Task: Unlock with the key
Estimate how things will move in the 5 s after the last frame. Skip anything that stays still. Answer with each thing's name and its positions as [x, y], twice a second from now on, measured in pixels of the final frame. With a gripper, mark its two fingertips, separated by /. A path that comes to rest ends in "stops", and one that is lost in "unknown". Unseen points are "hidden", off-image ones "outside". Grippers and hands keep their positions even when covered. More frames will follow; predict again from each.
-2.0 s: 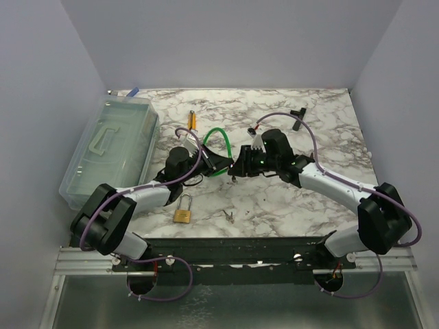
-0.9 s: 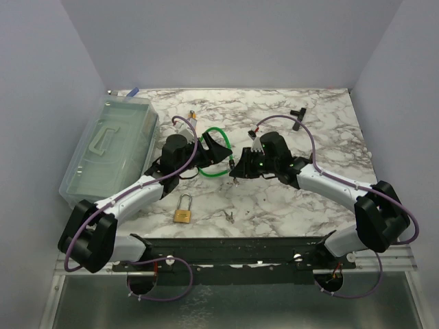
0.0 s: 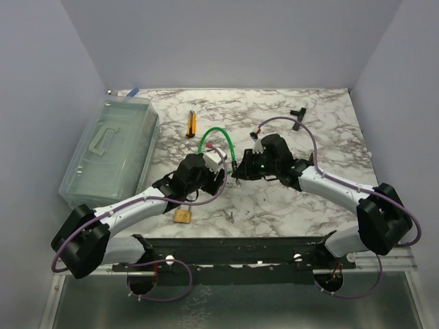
green cable lock: [217, 152] [218, 152] [218, 152] [218, 153] [220, 154] [223, 153] [227, 150] [233, 143] [236, 132] [250, 131] [259, 133]
robot's left gripper: [211, 171]/[223, 181] [220, 173]/[227, 182] [228, 174]/[228, 174] [228, 174]/[228, 175] [227, 177]/[228, 178] [226, 182]/[226, 183] [224, 179]/[225, 180] [223, 169]/[228, 180] [214, 157]/[226, 177] [193, 150]/[218, 157] [187, 163]/[212, 168]
robot's right gripper: [234, 174]/[237, 174] [235, 175]/[238, 174] [235, 174]/[238, 174] [236, 174]/[239, 174] [238, 176]/[241, 176] [245, 170]/[248, 169] [256, 161]/[259, 161] [265, 145]/[267, 146] [264, 135]/[266, 137] [286, 143]/[288, 146] [276, 150]/[277, 153]

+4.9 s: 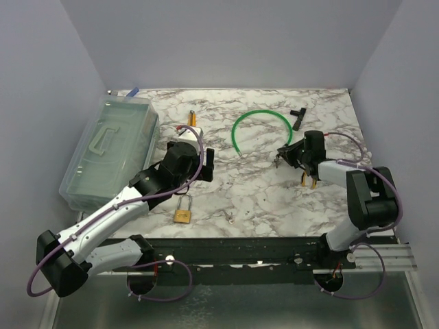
green cable lock: [262, 134] [248, 130] stops
brass padlock: [182, 210] [182, 210] [182, 210] [182, 210] [182, 210] [186, 209] [194, 203] [213, 185] [227, 175] stops
robot's left gripper: [188, 160]/[212, 166] [185, 169]/[209, 174] [185, 172]/[209, 178] [184, 182]/[208, 183] [176, 204]/[199, 198] [176, 214]/[192, 209] [186, 206]/[200, 203] [205, 189]/[218, 185] [218, 179]/[235, 171] [207, 177]/[228, 169] [186, 163]/[211, 161]
robot's right gripper: [279, 151]/[281, 154] [269, 146]/[273, 152] [271, 140]/[286, 152] [269, 151]/[286, 160] [266, 161]/[284, 170] [265, 163]/[282, 172] [266, 163]/[284, 171] [268, 166]/[286, 174] [266, 173]/[283, 180] [256, 182]/[273, 187] [236, 204]/[251, 201]

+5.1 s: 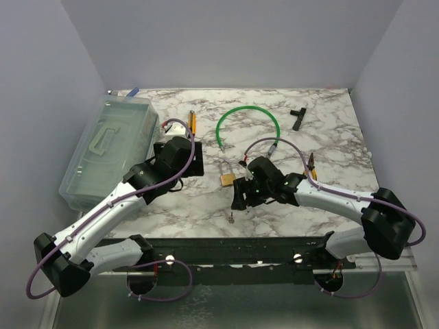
small metal keys on a ring: [229, 217] [229, 217] [229, 217] [229, 217] [229, 217] [229, 217] hidden hidden [238, 190] [235, 193] [235, 195]
robot's left gripper: [174, 163]/[200, 163] [162, 171]/[186, 171] [159, 167]/[184, 166] [159, 167]/[184, 166] [159, 167]/[183, 166] [159, 167]/[183, 166] [161, 168]/[185, 167] [190, 169]/[207, 172] [212, 175]/[222, 177] [221, 174]/[226, 176] [231, 179]/[234, 181]
robot's right gripper: [232, 207]/[244, 203] [225, 216]/[234, 211] [223, 215]/[231, 211] [224, 217]/[232, 213] [225, 216]/[229, 214] [226, 213]/[226, 212] [232, 213]/[232, 213] [232, 202]/[232, 202] [239, 184]/[239, 184] [235, 189]/[235, 189] [234, 190]/[234, 190]

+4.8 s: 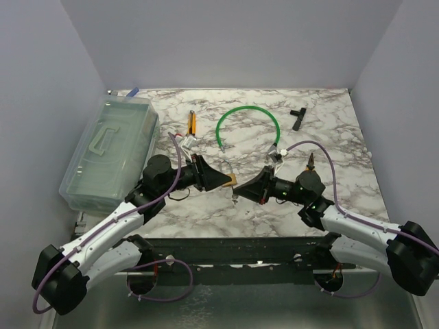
small metal keys on a ring: [235, 194] [235, 197] [235, 193] [234, 190] [232, 185] [229, 175] [226, 176] hidden hidden hidden [246, 184]
robot's left gripper: [227, 176]/[231, 178] [233, 181]/[235, 182] [235, 183]/[235, 183] [233, 180]/[233, 180] [229, 177]/[229, 177] [224, 170]/[224, 170] [223, 172]/[223, 172] [223, 169]/[223, 169] [223, 169]/[223, 169] [217, 172]/[226, 164] [202, 174]/[224, 166]
robot's right gripper: [234, 190]/[234, 190] [234, 189]/[234, 189] [234, 189]/[234, 189] [233, 188]/[234, 185] [237, 185]/[244, 175] [220, 189]/[233, 175] [222, 183]/[233, 172] [223, 183]/[230, 176] [226, 180]/[227, 179] [233, 184]/[234, 183] [245, 187]/[246, 186]

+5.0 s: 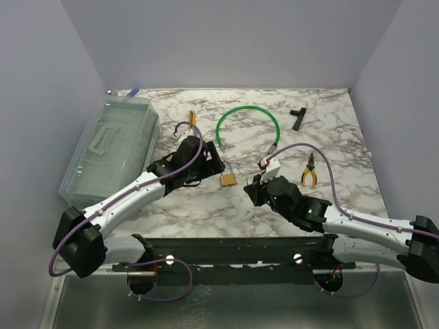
small metal keys on a ring: [246, 184] [252, 187] [259, 186] [261, 188] [261, 189] [261, 190] [261, 190] [261, 191] [261, 191] [259, 193] [253, 195]
robot's left gripper: [202, 174]/[224, 166] [199, 169]/[221, 164] [206, 174]/[228, 170] [214, 178]/[237, 177] [216, 178]/[239, 179] [220, 179]/[241, 180] [220, 180]/[237, 179] [222, 180]/[234, 179] [221, 180]/[234, 179] [219, 184]/[232, 183] [219, 181]/[232, 179]
robot's right gripper: [246, 187]/[246, 186] [250, 190]/[251, 190] [260, 186]/[261, 185] [260, 188]/[261, 188] [260, 190]/[261, 190] [260, 191]/[261, 191] [261, 192]/[261, 192] [261, 192]/[261, 192] [260, 193]/[261, 193] [259, 194]/[259, 194] [252, 196]/[253, 196]

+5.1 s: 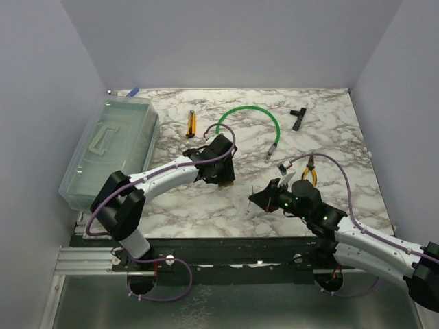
brass padlock: [224, 176] [224, 171] [225, 170] [227, 171] [227, 171] [227, 171] [227, 171] [227, 170] [228, 169] [221, 165] [220, 163]
small metal keys on a ring: [251, 196] [240, 196] [233, 194] [232, 192] [231, 191] [231, 190] [230, 190] [230, 188] [230, 187] [231, 184] [228, 188]
robot's left gripper: [219, 179]/[232, 177] [219, 173]/[231, 169] [222, 175]/[233, 170] [224, 175]/[235, 170] [224, 176]/[235, 170] [225, 176]/[235, 171] [225, 176]/[235, 171] [225, 175]/[236, 169] [224, 173]/[235, 168] [219, 169]/[229, 163] [218, 167]/[228, 161]
robot's right gripper: [250, 197]/[251, 197] [238, 199]/[238, 198] [231, 196]/[231, 195] [230, 195]/[230, 195] [229, 193]/[230, 193] [229, 192]/[230, 192] [229, 191]/[230, 191] [229, 189]/[230, 189] [230, 187]/[230, 187] [230, 187]/[230, 187] [228, 191]/[228, 191]

